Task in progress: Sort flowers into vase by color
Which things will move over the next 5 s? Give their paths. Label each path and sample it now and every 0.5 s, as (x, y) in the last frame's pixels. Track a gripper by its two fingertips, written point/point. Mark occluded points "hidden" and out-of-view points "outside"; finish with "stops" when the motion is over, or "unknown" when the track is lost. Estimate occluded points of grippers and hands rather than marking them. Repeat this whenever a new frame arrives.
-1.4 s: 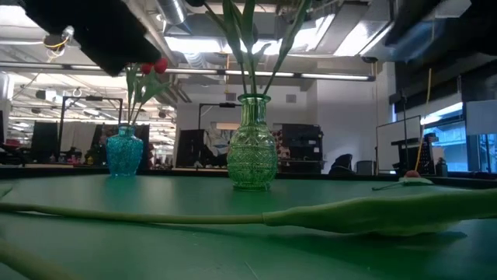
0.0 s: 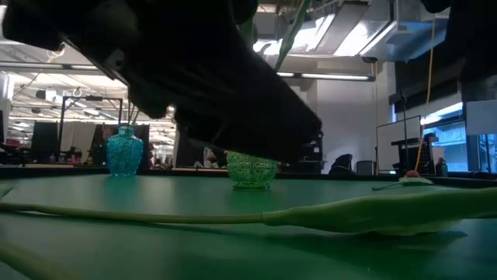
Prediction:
tulip with long stem and broad leaf: (334, 215) (339, 217) (349, 184) (362, 127) hidden hidden hidden hidden hidden hidden hidden
robot's left gripper: (297, 146)/(308, 123) (353, 208)/(380, 207) (378, 226)/(402, 231) (362, 179)/(363, 179) outside outside outside outside outside outside outside
robot's right gripper: (448, 60)/(466, 80) (448, 61)/(467, 81) (450, 61)/(469, 81) (458, 62)/(476, 82) (438, 61)/(453, 80) (435, 58)/(448, 78) outside outside outside outside outside

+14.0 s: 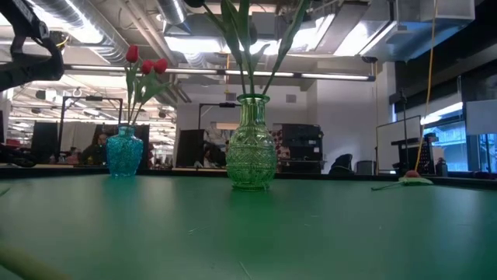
robot's left gripper: outside outside (14, 1)/outside (62, 59)/(36, 30) (94, 97)/(88, 70) (144, 108)/(157, 86) (111, 113)/(137, 96) (58, 112)/(97, 98) outside/(51, 139) outside/(32, 132) outside
robot's right gripper: outside outside outside outside outside/(213, 52) outside outside outside outside outside outside

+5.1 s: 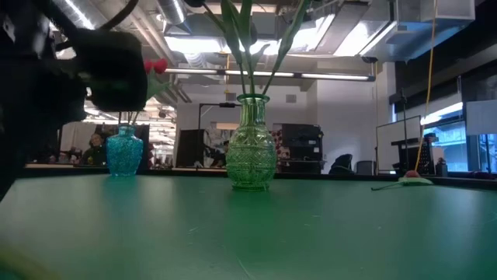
red tulip: (12, 261) (46, 191) (112, 112) (132, 65) (130, 38) (130, 58) (128, 81) (121, 82) (119, 82) stops
robot's left gripper: outside (31, 195)/(35, 195) (121, 109)/(121, 109) (148, 22)/(148, 22) (135, 12)/(135, 12) (136, 32)/(136, 32) (133, 58)/(137, 58) (106, 71)/(119, 70) (90, 79)/(106, 76) (101, 16)/outside outside
robot's right gripper: outside outside outside outside outside outside outside outside outside (379, 55)/(398, 62) (388, 149)/(409, 153)

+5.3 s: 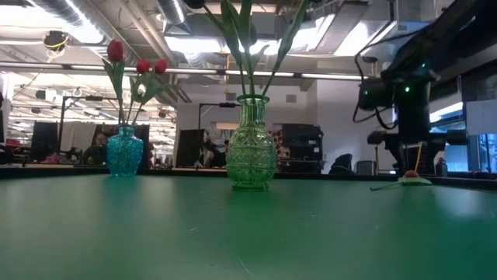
orange-pink tulip: (408, 180) (405, 180) (387, 156) hidden hidden hidden hidden hidden hidden hidden hidden
robot's right gripper: (403, 171)/(423, 173) (405, 183)/(416, 184) (387, 159)/(388, 159) (357, 54)/(358, 54) outside outside outside outside outside outside outside

